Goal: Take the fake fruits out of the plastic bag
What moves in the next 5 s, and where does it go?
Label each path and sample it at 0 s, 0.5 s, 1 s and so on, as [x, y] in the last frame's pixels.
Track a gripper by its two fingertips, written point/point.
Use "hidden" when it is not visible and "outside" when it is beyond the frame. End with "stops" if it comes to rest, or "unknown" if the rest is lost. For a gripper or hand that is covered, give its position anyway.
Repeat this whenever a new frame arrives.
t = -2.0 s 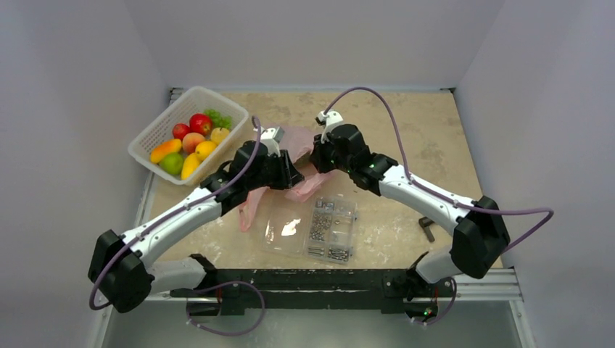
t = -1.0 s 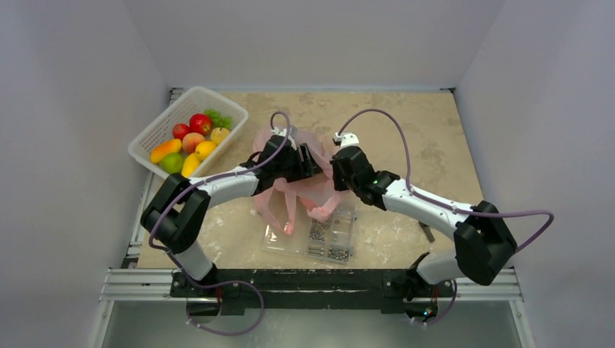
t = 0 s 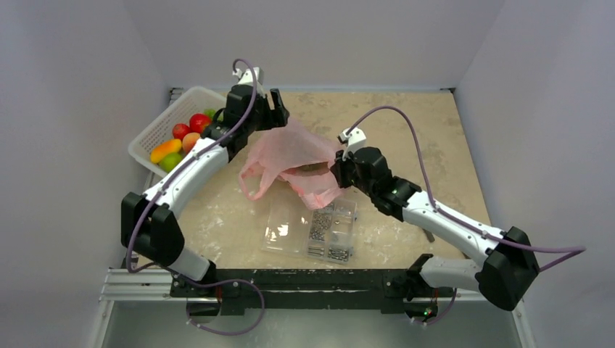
pink plastic bag: [292, 162] [300, 175] [301, 175] [300, 174] [299, 167] [292, 158] [295, 159] [302, 161] stops
robot's left gripper: [266, 116]/[287, 114] [304, 173]/[322, 182] [273, 182]/[298, 192] [273, 185]/[287, 191] [270, 165]/[271, 165] [237, 129]/[243, 128] [272, 167]/[282, 168] [310, 168]/[314, 168] [316, 161]/[327, 155] [315, 171]/[325, 163] [297, 155]/[310, 146]
robot's right gripper: [332, 168]/[333, 167] [326, 174]/[347, 166] [328, 185]/[350, 179] [328, 188]/[343, 183] [337, 183]/[338, 183] [331, 167]/[333, 167] [324, 166]/[325, 165] [328, 171]/[329, 171] [332, 180]/[333, 180] stops

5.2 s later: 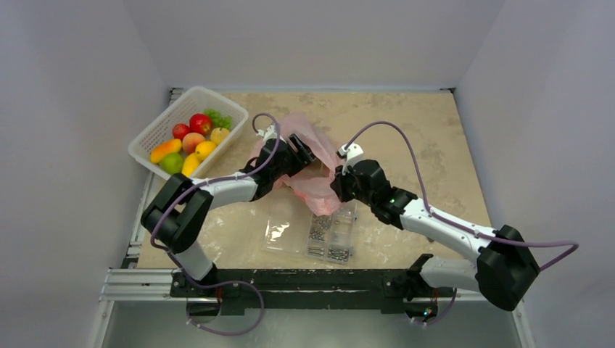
green melon with stem: [307, 160] [306, 161] [305, 163] [302, 169] [299, 167] [289, 152] [242, 131] [219, 116] [213, 110] [212, 110] [219, 111]
robot's left gripper: [306, 162]/[318, 153] [312, 170]/[321, 166] [312, 166]/[313, 165] [304, 148]/[305, 147] [301, 136]/[302, 135] [292, 115]/[293, 115] [229, 81]/[231, 81] [209, 77]/[210, 77] [204, 74]/[205, 74] [181, 97]/[202, 80] [224, 114]/[244, 104]
robot's right gripper: [331, 184]/[332, 184] [331, 184]/[332, 184] [333, 182]/[334, 182] [332, 182]/[333, 182] [331, 177]/[332, 176] [331, 171]/[332, 171] [337, 173]/[338, 173] [338, 171]/[339, 171] [336, 173]/[337, 173] [336, 173]/[337, 173] [331, 175]/[332, 175]

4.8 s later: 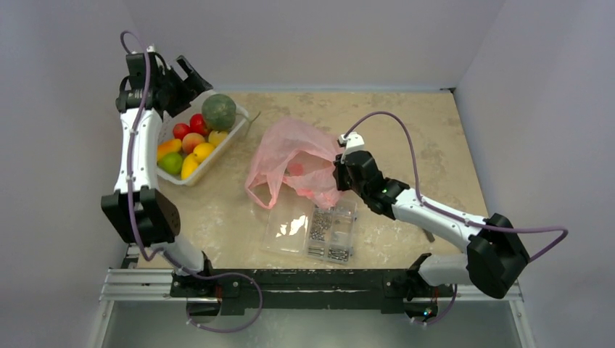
pink plastic bag: [295, 162] [297, 165] [306, 173] [308, 169] [315, 161] [316, 157] [312, 150] [310, 152] [315, 154] [314, 152] [313, 149]
robot's left gripper: [191, 104]/[211, 86] [284, 163]/[295, 164] [315, 178]/[321, 177] [322, 169]/[331, 167] [294, 148]/[311, 146] [295, 147]/[312, 148] [315, 169]/[328, 174] [322, 161]/[330, 160] [316, 165]/[331, 162] [312, 170]/[327, 168] [309, 167]/[326, 166]
robot's right gripper: [334, 173]/[335, 173] [335, 182]/[336, 182] [341, 183]/[342, 182] [337, 183]/[339, 183] [337, 184]/[338, 183] [342, 175]/[345, 175] [341, 166]/[342, 166] [332, 165]/[333, 164] [342, 176]/[364, 172] [334, 165]/[362, 165] [336, 159]/[363, 165]

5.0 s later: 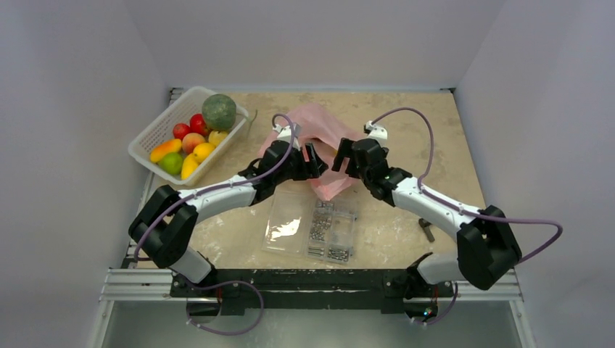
pink plastic bag: [313, 149] [315, 142] [314, 138] [306, 144] [309, 155] [318, 153] [323, 150] [324, 152] [333, 151] [334, 152] [330, 147]
yellow-green starfruit: hidden hidden [338, 134] hidden [330, 155] [338, 154] hidden hidden hidden hidden [338, 148]
robot's left gripper: [309, 167]/[326, 166] [310, 167]/[327, 166] [309, 166]/[327, 165] [311, 158]/[322, 155] [306, 151]/[318, 150] [301, 140]/[320, 140] [292, 145]/[309, 144] [295, 144]/[314, 142] [321, 153]/[332, 150] [329, 159]/[337, 154] [329, 151]/[344, 143]
robot's right gripper: [336, 159]/[363, 165] [333, 149]/[359, 157] [337, 148]/[344, 148] [323, 156]/[324, 155] [325, 167]/[326, 167] [339, 169]/[340, 168] [347, 172]/[372, 169] [337, 149]/[365, 149] [356, 109]/[372, 114] [352, 128]/[364, 133] [345, 135]/[350, 139]

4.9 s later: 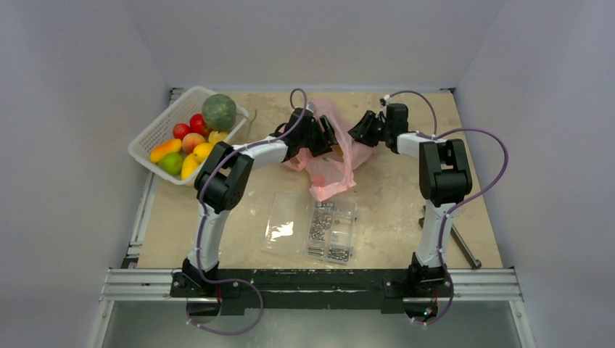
yellow-green starfruit: [338, 148] hidden hidden [317, 137] [279, 139] [223, 144] [189, 153] [180, 156] stops
robot's left gripper: [332, 149]/[344, 142] [335, 148]/[344, 143] [337, 147]/[345, 144] [314, 145]/[324, 144] [281, 146]/[292, 146] [220, 154]/[232, 150] [186, 155]/[197, 149] [172, 161]/[193, 151] [199, 146]/[220, 139] [244, 148]/[261, 144] [274, 173]/[287, 167]
robot's right gripper: [346, 135]/[352, 138] [343, 132]/[346, 135] [346, 137]/[346, 137] [353, 132]/[354, 132] [359, 133]/[360, 133] [350, 132]/[351, 132] [349, 130]/[350, 130] [348, 130]/[351, 130] [355, 128]/[376, 130] [314, 130]/[341, 121] [327, 155]/[350, 142]

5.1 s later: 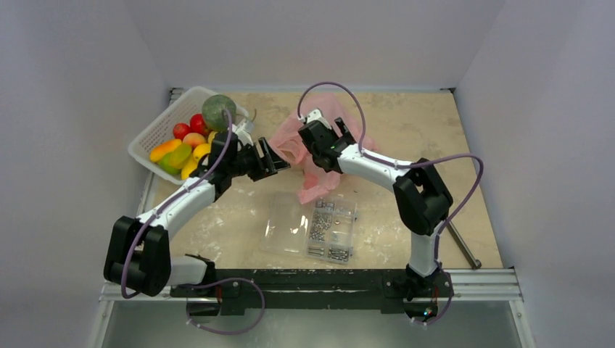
pink plastic bag: [321, 145] [318, 143] [311, 157] [307, 164] [306, 160] [307, 160] [302, 152] [312, 157] [317, 159] stops
robot's left gripper: [277, 171]/[289, 165] [287, 167]/[297, 161] [301, 154]/[308, 150] [311, 158]/[323, 155] [308, 159]/[322, 159] [284, 141]/[303, 142] [290, 138]/[311, 139] [301, 155]/[321, 155] [305, 159]/[324, 158] [309, 157]/[327, 154] [318, 157]/[334, 152]
robot's right gripper: [330, 151]/[351, 139] [330, 141]/[331, 140] [328, 136]/[329, 135] [318, 145]/[318, 144] [315, 142]/[316, 142] [313, 142]/[314, 141] [312, 146]/[312, 145] [322, 164]/[322, 164] [318, 153]/[341, 147] [346, 118]/[361, 122] [344, 141]/[354, 146]

